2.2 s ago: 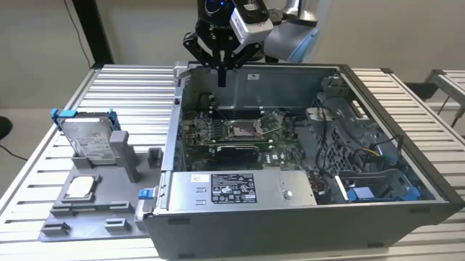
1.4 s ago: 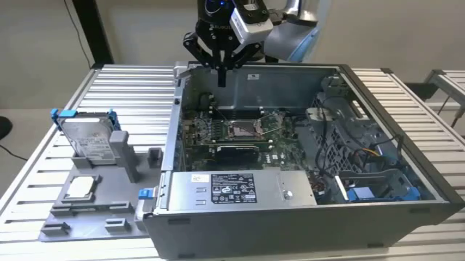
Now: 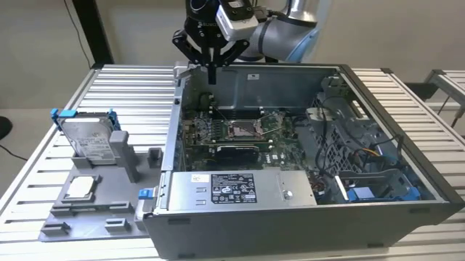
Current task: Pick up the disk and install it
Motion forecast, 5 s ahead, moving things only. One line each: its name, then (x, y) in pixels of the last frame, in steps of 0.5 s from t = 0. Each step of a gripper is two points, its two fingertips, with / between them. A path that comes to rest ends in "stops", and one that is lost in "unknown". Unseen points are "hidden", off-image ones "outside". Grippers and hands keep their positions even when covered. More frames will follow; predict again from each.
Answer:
gripper: (216, 80)/(216, 80) (207, 80)/(207, 80) (198, 81)/(198, 81) (190, 81)/(190, 81) (185, 81)/(185, 81) (180, 81)/(180, 81) (176, 81)/(176, 81) (172, 81)/(172, 81) (168, 81)/(168, 81) (163, 81)/(163, 81) (160, 81)/(160, 81)

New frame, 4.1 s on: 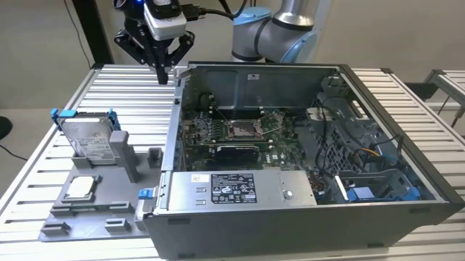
gripper: (167, 81)/(167, 81) (162, 81)/(162, 81) (159, 81)/(159, 81) (159, 81)/(159, 81) (159, 81)/(159, 81) (156, 81)/(156, 81) (148, 81)/(148, 81) (141, 80)/(141, 80) (131, 80)/(131, 80) (120, 80)/(120, 80) (107, 81)/(107, 81)

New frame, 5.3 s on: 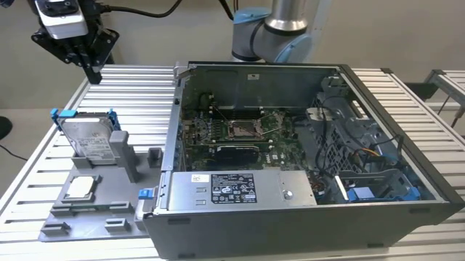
gripper: (99, 81)/(99, 81) (87, 82)/(87, 82) (78, 85)/(78, 85) (75, 87)/(75, 87) (72, 88)/(72, 88) (63, 89)/(63, 89) (55, 90)/(55, 90) stops

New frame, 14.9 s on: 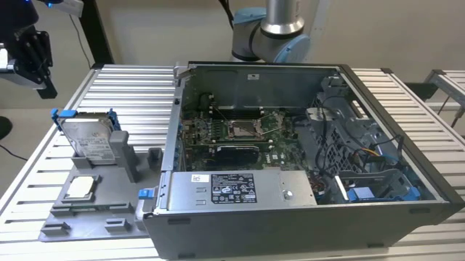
gripper: (51, 97)/(51, 97) (54, 97)/(54, 97) (55, 98)/(55, 98) (54, 98)/(54, 98) (53, 98)/(53, 98) (53, 98)/(53, 98) (52, 98)/(52, 98) (51, 98)/(51, 98) (51, 98)/(51, 98) (55, 101)/(55, 101) (60, 105)/(60, 105)

